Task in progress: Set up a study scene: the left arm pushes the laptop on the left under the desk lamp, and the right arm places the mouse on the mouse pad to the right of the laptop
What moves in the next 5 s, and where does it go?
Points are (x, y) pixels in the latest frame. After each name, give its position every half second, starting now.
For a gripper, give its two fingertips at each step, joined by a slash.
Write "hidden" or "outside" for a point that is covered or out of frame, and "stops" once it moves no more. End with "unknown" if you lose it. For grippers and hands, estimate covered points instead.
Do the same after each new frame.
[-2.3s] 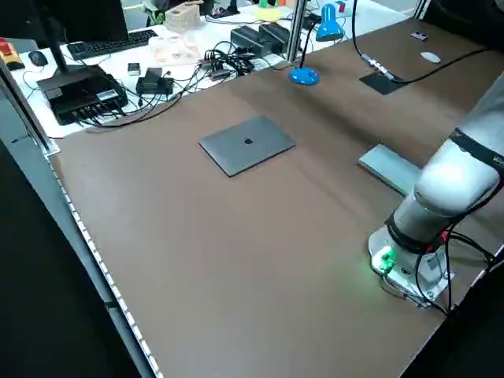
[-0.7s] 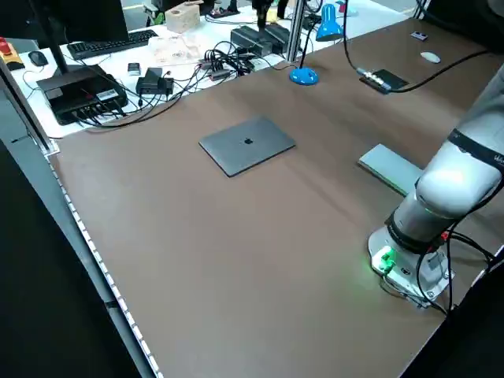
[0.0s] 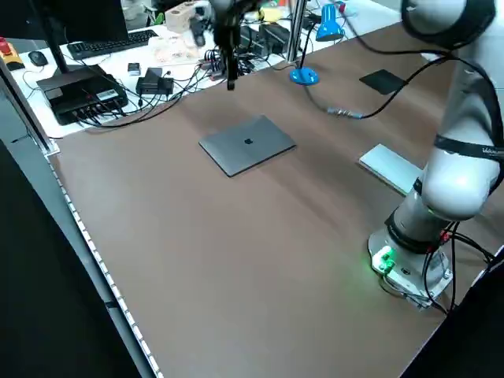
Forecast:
gray laptop: (247, 145) (247, 145) (247, 145) (247, 145) (247, 145) (254, 141) (260, 136) (271, 131) (296, 120) (313, 113) (329, 108)
left gripper: (231, 89)/(235, 77) (221, 127)/(226, 117) (218, 147)/(222, 139) (217, 158)/(221, 152) (217, 169)/(220, 165) (224, 165)/(228, 160) (232, 160)/(235, 156) (244, 154)/(247, 150) (272, 141)/(276, 137) (294, 133)/(297, 129) (312, 128)/(315, 124)
right gripper: outside (425, 38)/(439, 32) (425, 43)/(439, 38) (424, 52)/(438, 46) (423, 60)/(437, 54) (424, 60)/(436, 54) (425, 60)/(435, 54) (426, 58)/(434, 53) (423, 50)/(432, 45) (411, 49)/(420, 44) (398, 56)/(407, 51)

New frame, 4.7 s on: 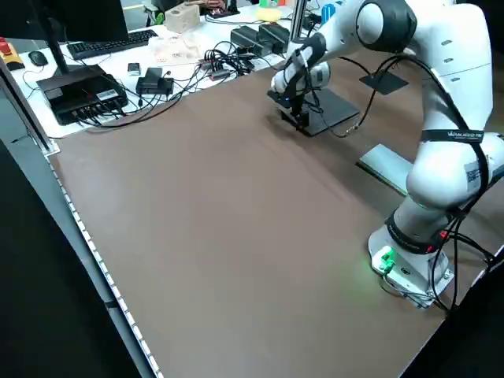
gray laptop: (319, 111) (334, 107) (342, 104) (345, 102) stops
white computer mouse: hidden (395, 60) (391, 69) (387, 76) stops
left gripper: (301, 131)/(304, 127) (318, 127)/(321, 123) (328, 124)/(331, 120) (332, 122)/(335, 119) (326, 118)/(330, 113) (310, 108)/(314, 101) (293, 93)/(300, 85) (275, 71)/(288, 63) (258, 49)/(276, 42) (248, 37)/(270, 30) outside
right gripper: (407, 49)/(416, 44) (394, 59)/(403, 54) (386, 71)/(395, 67) (382, 78)/(392, 74) (381, 73)/(393, 68) (381, 56)/(395, 50) (381, 45)/(397, 39) outside outside outside outside

